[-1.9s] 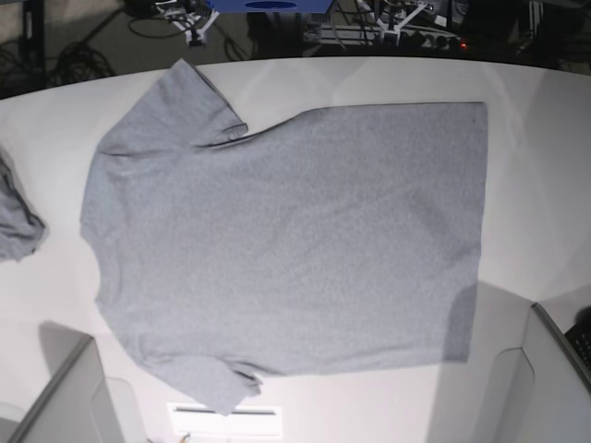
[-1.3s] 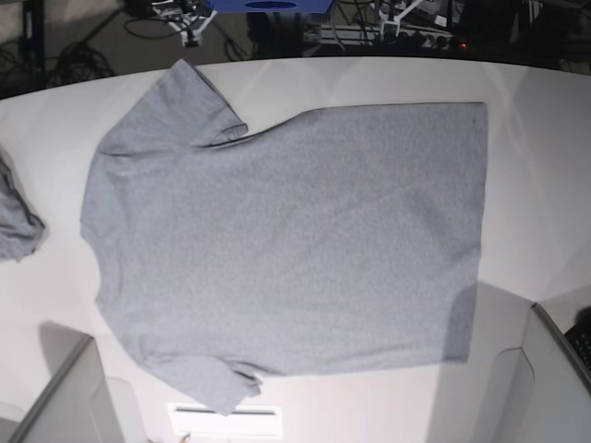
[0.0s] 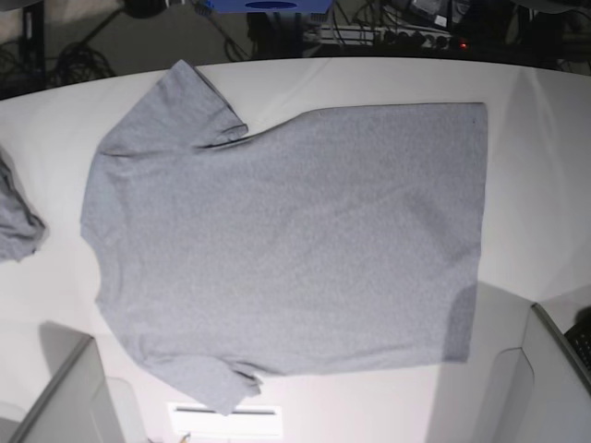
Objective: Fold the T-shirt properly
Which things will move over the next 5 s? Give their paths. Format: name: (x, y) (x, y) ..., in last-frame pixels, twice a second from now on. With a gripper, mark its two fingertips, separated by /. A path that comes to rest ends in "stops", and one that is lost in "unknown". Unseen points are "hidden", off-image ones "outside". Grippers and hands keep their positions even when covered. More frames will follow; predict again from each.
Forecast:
robot's left gripper: outside outside (489, 28)/(488, 28) (510, 71)/(509, 71) (532, 93)/(502, 101) (550, 94)/(525, 101) (541, 84)/(518, 92) (505, 94)/(483, 102) (491, 108)/(471, 117) (474, 117)/(468, 120) (474, 108)/(473, 108)
robot's right gripper: outside outside (74, 61)/(74, 61) (102, 136)/(102, 136) (111, 143)/(86, 134) (123, 142)/(99, 136) (138, 140)/(126, 138) (134, 137)/(133, 137) (133, 136)/(132, 135) (132, 135)/(131, 135) (124, 126)/(123, 126)

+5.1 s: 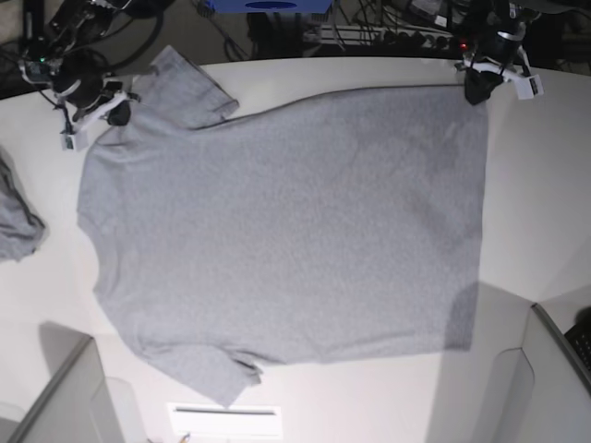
grey T-shirt: (279, 227) (275, 215) (274, 215) (275, 218) (276, 223) (278, 234) (278, 239) (279, 246) (280, 253) (281, 258) (281, 260)
robot's left gripper: (474, 101)/(473, 102) (477, 100)/(476, 100) (482, 111)/(480, 111) (477, 125)/(475, 125) (481, 134)/(480, 134) (489, 160)/(488, 160) (493, 167)/(492, 167) (495, 183)/(494, 183) (496, 192)/(495, 193) (498, 209)/(497, 209) (488, 230)/(486, 231)
robot's right gripper: (121, 122)/(121, 122) (114, 102)/(113, 102) (105, 124)/(104, 124) (109, 147)/(108, 147) (119, 173)/(118, 173) (135, 191)/(134, 191) (135, 204)/(134, 204) (137, 222)/(136, 222) (147, 241)/(146, 241) (157, 254)/(156, 254) (166, 261)/(165, 261)

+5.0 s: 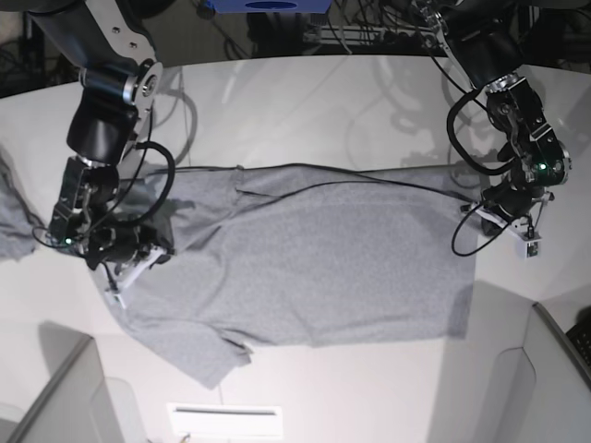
grey T-shirt: (281, 260) (280, 260) (280, 260) (280, 260) (280, 260) (282, 259) (292, 258) (290, 270) (287, 216) (287, 185) (287, 179)
robot's left gripper: (488, 230)/(486, 231) (523, 227)/(490, 235) (524, 151)/(501, 169) (491, 159)/(473, 178) (481, 168)/(474, 175) (479, 168)/(478, 169) (512, 203)/(510, 204) (521, 230)/(520, 231) (508, 147)/(507, 148) (504, 97)/(503, 98) (504, 95)/(503, 96)
robot's right gripper: (166, 261)/(165, 261) (121, 262)/(105, 256) (90, 194)/(75, 183) (102, 190)/(89, 179) (114, 201)/(100, 186) (106, 212)/(96, 196) (101, 199)/(99, 198) (75, 245)/(74, 243) (87, 167)/(86, 164) (87, 134)/(86, 132) (88, 121)/(87, 119)

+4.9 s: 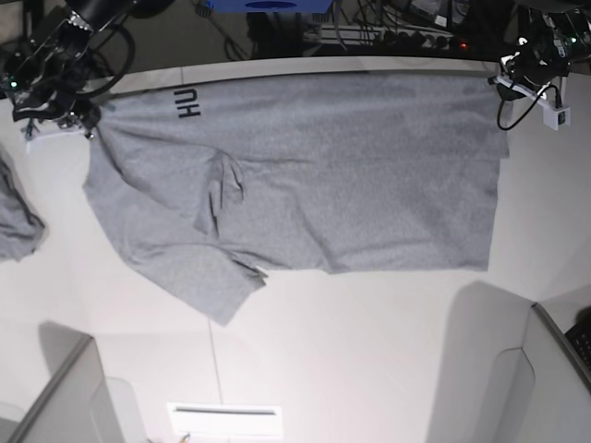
robot's left gripper: (504, 96)/(503, 96) (505, 95)/(503, 96) (535, 90)/(508, 101) (580, 162)/(573, 165) (556, 187)/(556, 187) (551, 173)/(551, 174) (551, 173)/(551, 173) (554, 175)/(552, 176) (545, 241)/(510, 255) (508, 262)/(473, 274) (487, 269)/(466, 276)
robot's right gripper: (87, 128)/(86, 126) (88, 120)/(87, 118) (60, 134)/(48, 116) (106, 228)/(86, 218) (139, 304)/(115, 293) (158, 289)/(133, 284) (164, 278)/(143, 276) (154, 277)/(154, 277) stops

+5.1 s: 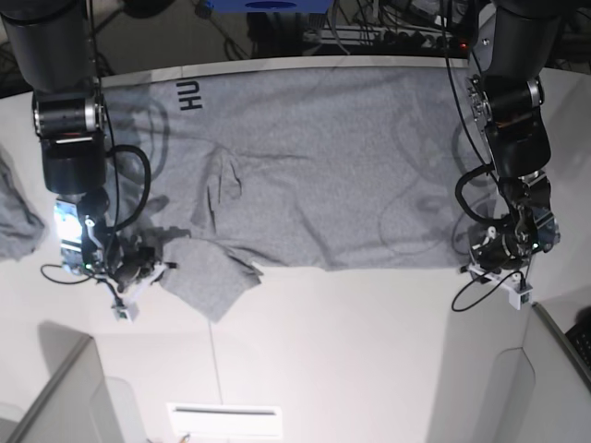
grey T-shirt: (284, 175) (285, 176) (285, 186) (284, 183) (281, 174) (279, 160) (280, 148) (283, 142) (286, 136) (286, 132) (287, 130)
robot's left gripper: (483, 267)/(468, 272) (477, 259)/(475, 260) (487, 275)/(485, 276) (500, 257)/(499, 258) (503, 221)/(501, 221) (512, 194)/(510, 194) (501, 168)/(499, 168) (497, 147)/(495, 147) (510, 130)/(508, 130) (506, 110)/(505, 110) (506, 107)/(503, 107)
robot's right gripper: (157, 278)/(156, 278) (155, 284)/(154, 284) (146, 306)/(145, 306) (142, 288)/(141, 288) (134, 281)/(133, 281) (135, 261)/(134, 261) (116, 232)/(116, 232) (108, 202)/(107, 202) (110, 183)/(109, 183) (101, 166)/(100, 166) (114, 154)/(98, 155)

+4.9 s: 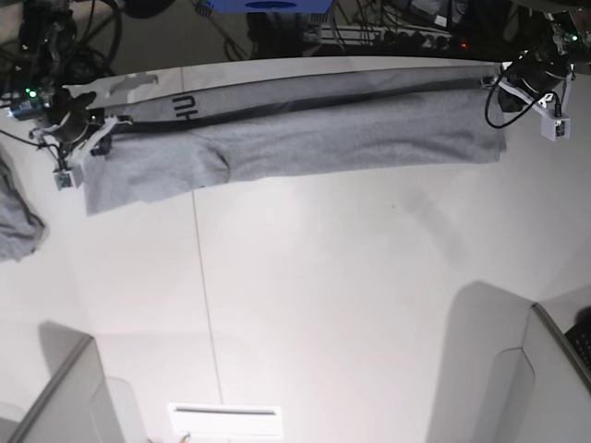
grey T-shirt: (286, 130) (288, 130) (294, 138) (307, 164) (305, 165) (305, 165) (305, 165) (305, 165) (305, 165) (305, 167) (305, 172)
robot's left gripper: (505, 107)/(503, 107) (515, 111)/(491, 115) (486, 131)/(486, 131) (489, 203)/(489, 203) (545, 214)/(544, 214) (577, 134)/(577, 134) (581, 135)/(581, 135) (578, 132)/(578, 132) (578, 132)/(578, 132) (535, 158)/(535, 158) (499, 185)/(499, 185)
robot's right gripper: (104, 157)/(103, 157) (100, 174)/(95, 175) (121, 177)/(121, 177) (111, 211)/(110, 211) (134, 209)/(102, 205) (157, 186)/(134, 183) (145, 168)/(145, 168) (144, 152)/(143, 152) (143, 148)/(143, 148) (137, 176)/(137, 176) (129, 199)/(129, 199)

